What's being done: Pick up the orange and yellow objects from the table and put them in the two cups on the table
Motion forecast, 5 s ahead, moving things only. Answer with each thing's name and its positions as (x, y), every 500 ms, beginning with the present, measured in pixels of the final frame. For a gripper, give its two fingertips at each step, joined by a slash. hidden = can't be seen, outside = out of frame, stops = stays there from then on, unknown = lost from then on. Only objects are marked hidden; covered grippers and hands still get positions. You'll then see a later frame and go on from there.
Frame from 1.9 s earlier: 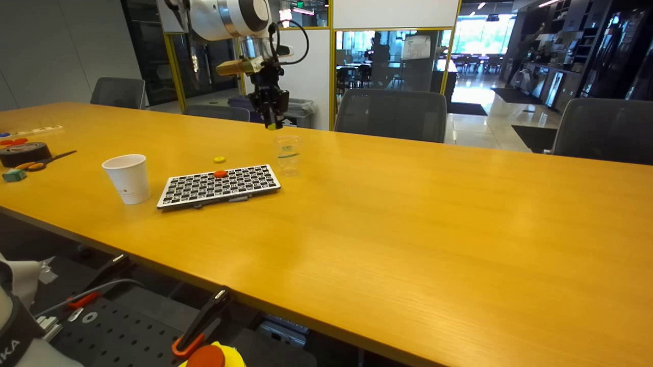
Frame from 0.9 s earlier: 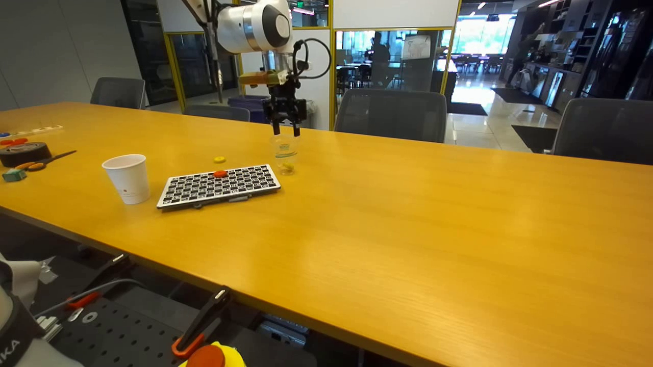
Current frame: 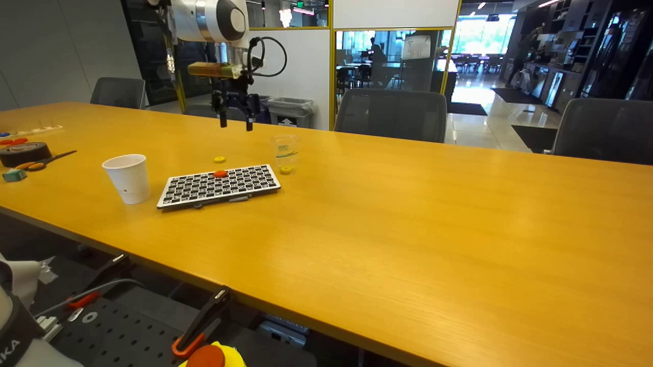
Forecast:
orange disc: (220, 174) (220, 174) (220, 174) (220, 174) (220, 174) (220, 174) (221, 174) (210, 166) (185, 153) (138, 136) (108, 141)
gripper: (249, 131)/(225, 128) (222, 154)/(201, 147) (224, 171)/(207, 164) (227, 177)/(211, 169) (226, 177)/(212, 169) (228, 177)/(214, 169) (227, 178)/(220, 174) (222, 176)/(216, 172) (194, 154)/(187, 152) (146, 137)/(136, 135) (119, 142)/(107, 140)

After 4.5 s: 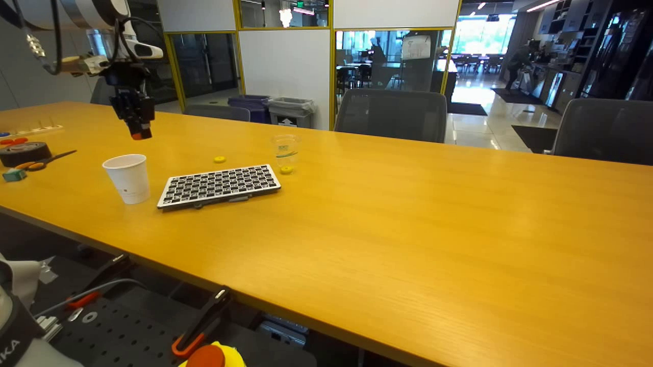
orange disc: (140, 136) (110, 140) (115, 148) (115, 152) hidden hidden hidden hidden hidden hidden hidden
gripper: (149, 137)/(140, 136) (120, 141)/(107, 139) (126, 149)/(113, 147) (126, 154)/(112, 151) (128, 156)/(108, 152) (138, 149)/(109, 143) (188, 129)/(162, 127) (215, 135)/(191, 134) (216, 146)/(194, 144) (219, 152)/(198, 149) (228, 158)/(207, 154)

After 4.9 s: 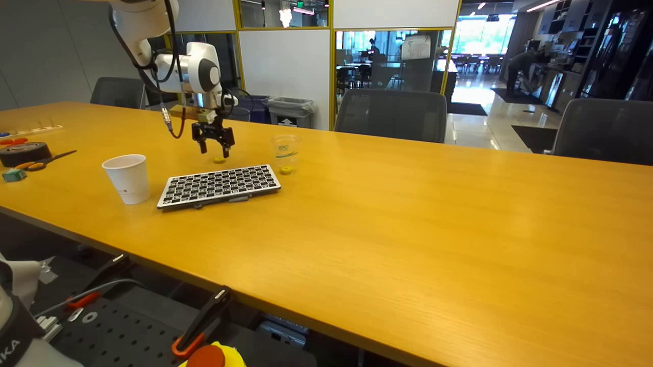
yellow disc: (219, 160) (219, 160) (219, 160) (220, 160) (225, 159) (247, 142) (263, 127) (266, 127) (271, 133) (278, 133) (278, 133)
gripper: (227, 157)/(206, 153) (231, 162)/(211, 158) (232, 160)/(212, 156) (228, 161)/(217, 159) (230, 160)/(221, 159) (254, 143)/(246, 142) (271, 128)/(262, 127) (274, 127)/(265, 126) (281, 134)/(272, 133) (285, 134)/(276, 133) (286, 134)/(277, 133)

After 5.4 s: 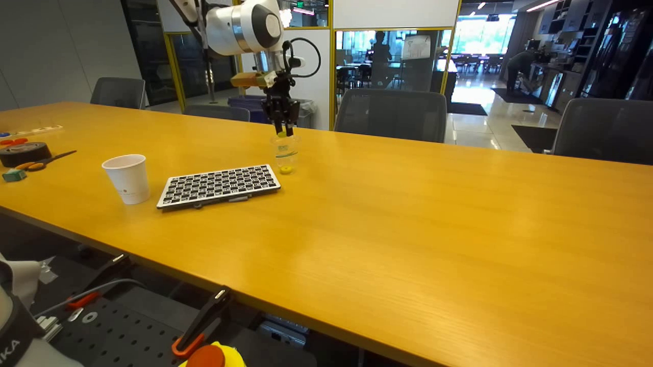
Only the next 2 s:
yellow disc: (283, 134) (291, 166) stops
gripper: (290, 136)/(281, 135) (297, 134)/(280, 132) (293, 127)/(271, 125) (264, 122)/(234, 121) (224, 116)/(186, 115)

